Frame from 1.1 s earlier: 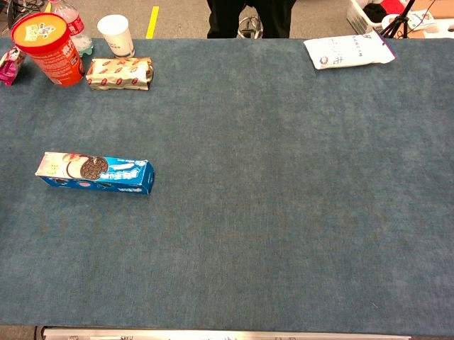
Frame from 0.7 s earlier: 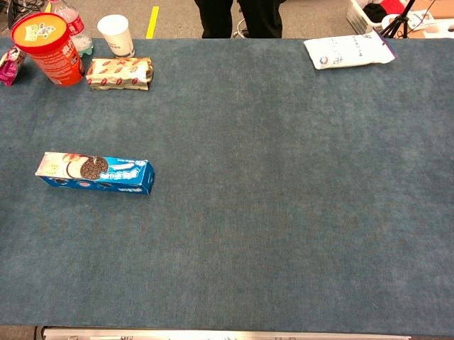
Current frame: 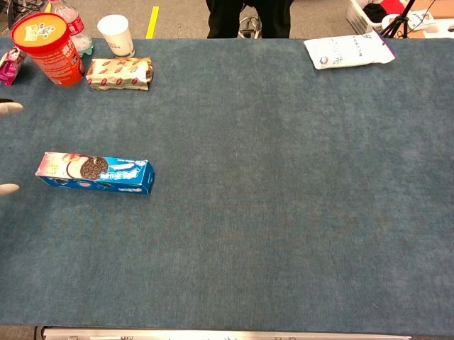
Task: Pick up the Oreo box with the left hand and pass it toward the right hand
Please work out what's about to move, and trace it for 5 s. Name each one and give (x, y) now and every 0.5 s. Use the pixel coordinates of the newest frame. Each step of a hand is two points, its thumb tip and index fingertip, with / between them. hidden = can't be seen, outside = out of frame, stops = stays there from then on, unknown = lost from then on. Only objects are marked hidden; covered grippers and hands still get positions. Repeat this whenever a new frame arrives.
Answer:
blue and pink Oreo box: (96, 173) (96, 173) (96, 173) (96, 173) (96, 173) (97, 175) (98, 173) (98, 170) (102, 167) (104, 163) (107, 154)
left robot hand: (18, 187)/(22, 108) (34, 194)/(53, 122) (45, 197)/(70, 138) (55, 197)/(77, 148) (55, 193)/(71, 153) (56, 188)/(67, 156) (59, 184)/(66, 154) (60, 182)/(64, 152) (66, 180)/(68, 150) (69, 177)/(69, 147) (74, 166)/(72, 135)

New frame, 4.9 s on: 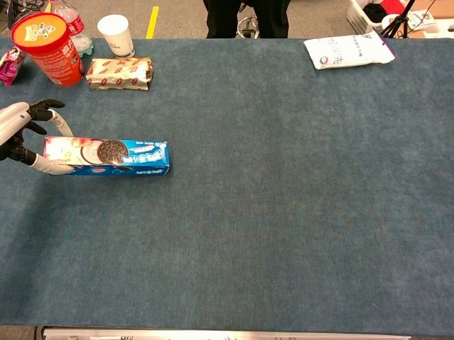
blue and pink Oreo box: (107, 157) (104, 137) (89, 122) (100, 109) (120, 108) (148, 110) (175, 107) (206, 101) (237, 101) (247, 108) (253, 112)
left robot hand: (74, 169)/(72, 138) (75, 147)/(72, 113) (78, 128)/(75, 91) (91, 116)/(88, 76) (110, 116)/(108, 73) (139, 118)/(139, 74) (167, 114)/(169, 69) (201, 109)/(203, 60) (232, 108)/(235, 58) (243, 115)/(246, 63) (250, 120)/(253, 67)
right robot hand: outside outside outside outside (449, 140)/(451, 89) (414, 143)/(420, 69) (373, 148)/(376, 67) (336, 150)/(339, 71) (301, 154)/(305, 76) (279, 162)/(283, 81) (262, 168)/(266, 89)

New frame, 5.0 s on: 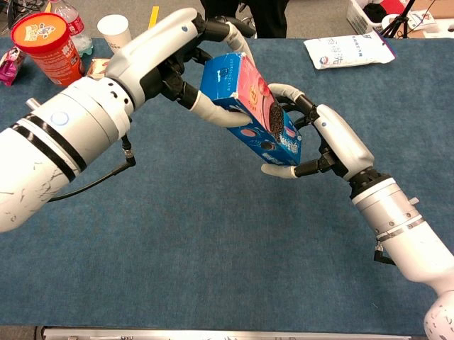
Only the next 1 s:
right robot hand: (262, 168)/(266, 89) (265, 163)/(279, 110) (267, 164)/(279, 113)

